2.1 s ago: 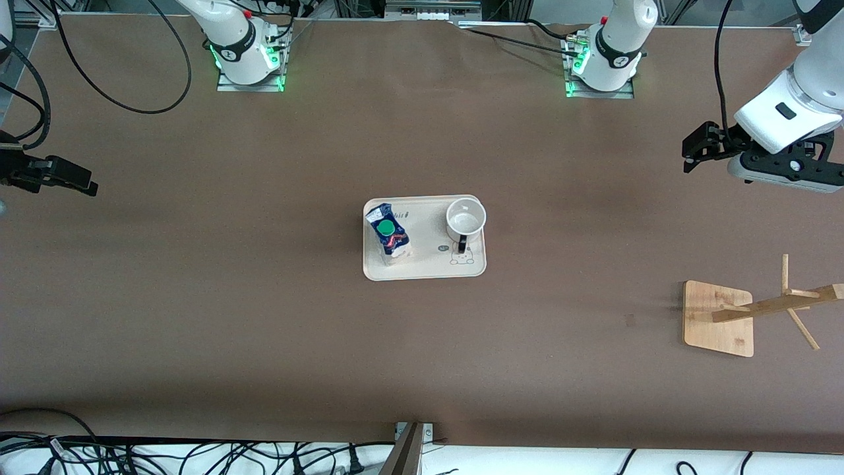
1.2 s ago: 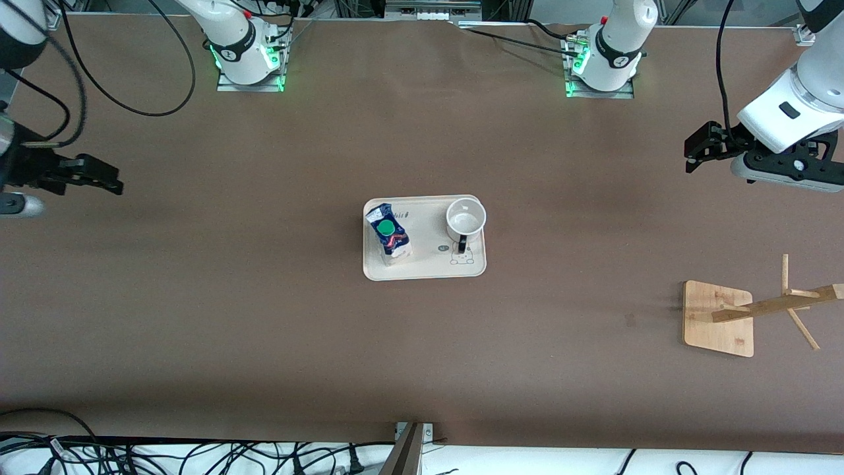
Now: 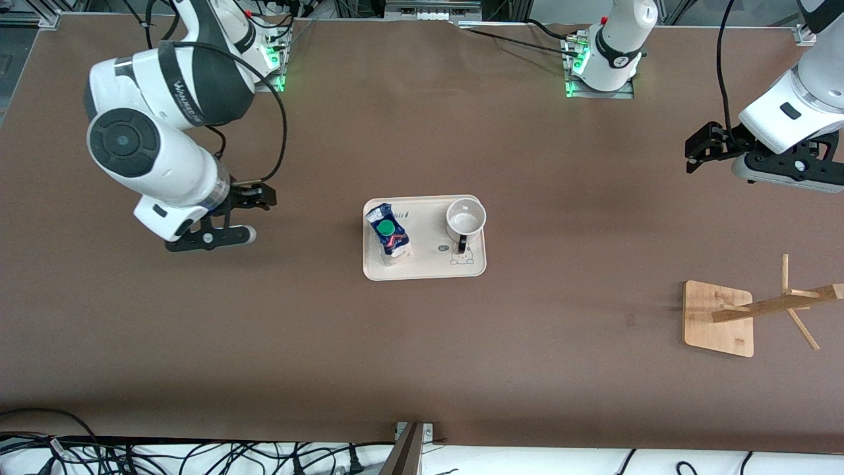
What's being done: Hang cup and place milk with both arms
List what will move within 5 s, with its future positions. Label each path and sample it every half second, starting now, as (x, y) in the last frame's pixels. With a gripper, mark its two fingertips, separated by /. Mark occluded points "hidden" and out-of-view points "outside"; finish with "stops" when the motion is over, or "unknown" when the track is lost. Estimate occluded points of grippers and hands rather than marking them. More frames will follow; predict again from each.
robot's left gripper: (691, 169)/(747, 178) (691, 169)/(747, 178) (691, 169)/(747, 178) (691, 169)/(747, 178) (689, 163)/(744, 172) (692, 166)/(748, 176) (701, 179)/(757, 188) (702, 180)/(759, 190) (697, 181)/(754, 190) (662, 182)/(714, 194) (634, 192)/(683, 205)
robot's right gripper: (216, 211)/(263, 206) (263, 222)/(304, 210) (306, 220)/(345, 203) (328, 223)/(366, 205) (349, 215)/(386, 195) (353, 221)/(389, 201) (357, 234)/(392, 216) (360, 235)/(395, 217) (360, 235)/(395, 216) (367, 231)/(401, 212) (372, 232)/(392, 219)

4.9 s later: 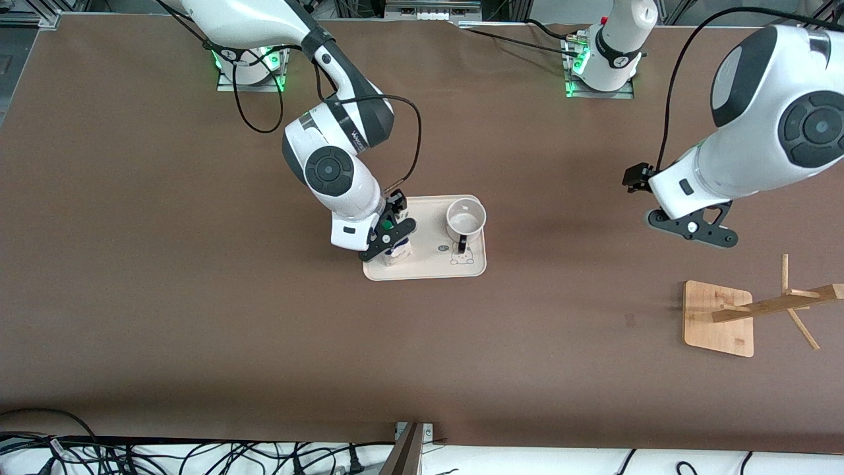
blue and white milk carton: (392, 235) (392, 237) (392, 238) (377, 240) (316, 244) (233, 238) (158, 231) (156, 218) (160, 209) (171, 223) (180, 233)
white smiley mug with black handle: (466, 220) (466, 220) (466, 220) (466, 220) (466, 220) (466, 220) (466, 220) (466, 220) (468, 235) (545, 259) (619, 254)
robot's left gripper: (634, 187)/(682, 200) (642, 207)/(693, 217) (631, 209)/(682, 216) (606, 219)/(654, 225) (530, 238)/(573, 238) (451, 213)/(489, 215) (436, 202)/(470, 207) (431, 218)/(458, 222) (448, 234)/(450, 234) (512, 261)/(515, 261) (616, 247)/(619, 246)
robot's right gripper: (370, 232)/(395, 216) (374, 231)/(388, 222) (376, 231)/(387, 223) (375, 225)/(386, 217) (294, 221)/(308, 214) (181, 227)/(198, 224) (137, 215)/(154, 216) (136, 203)/(152, 206) (140, 198)/(155, 199) (154, 216)/(169, 216) (161, 224)/(176, 225)

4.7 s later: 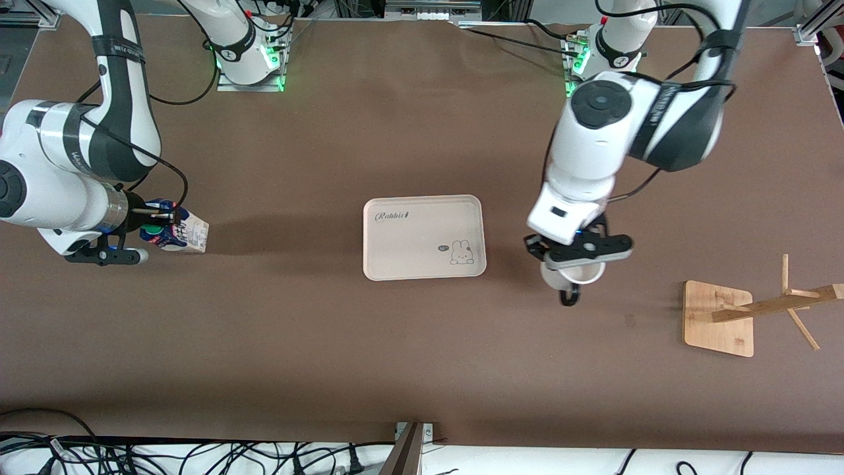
blue and white milk carton: (175, 228) (183, 235) (191, 242) (202, 241) stops
white smiley mug with black handle: (572, 268) (646, 246) (719, 224) (750, 247) (764, 257) (778, 258) (793, 259) (792, 278) (775, 310) (773, 305) (771, 303)
robot's left gripper: (551, 266)/(554, 265) (645, 230)/(649, 228) (711, 224)/(715, 223) (741, 244)/(745, 243) (759, 255)/(763, 255) (769, 256)/(773, 256) (791, 259)/(795, 259) (783, 265)/(801, 263) (733, 256)/(787, 256) (713, 201)/(772, 204) (689, 175)/(740, 178)
robot's right gripper: (158, 219)/(173, 220) (163, 228)/(177, 229) (175, 231)/(189, 232) (168, 231)/(202, 233) (155, 217)/(196, 219) (88, 192)/(135, 195) (50, 186)/(104, 191) (37, 182)/(94, 185) (36, 170)/(86, 174) (34, 182)/(84, 186) (31, 186)/(84, 189)

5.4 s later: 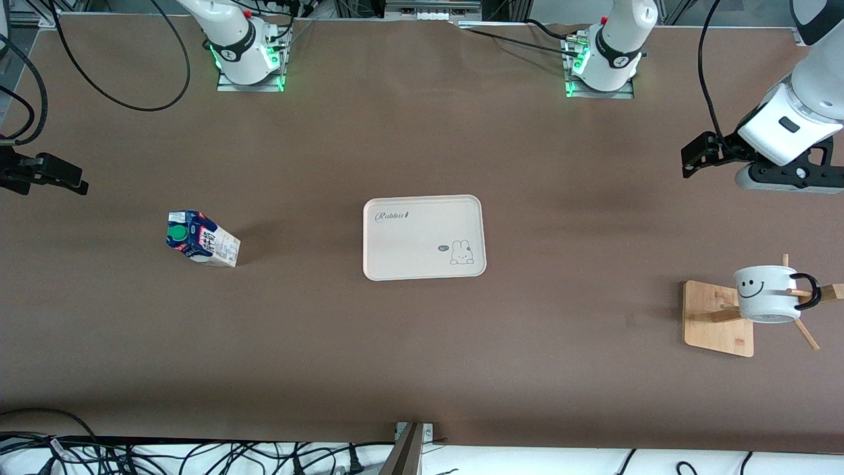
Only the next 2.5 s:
robot's right gripper: (30, 190)/(84, 190) (38, 192)/(91, 192) (17, 174)/(72, 176) stops

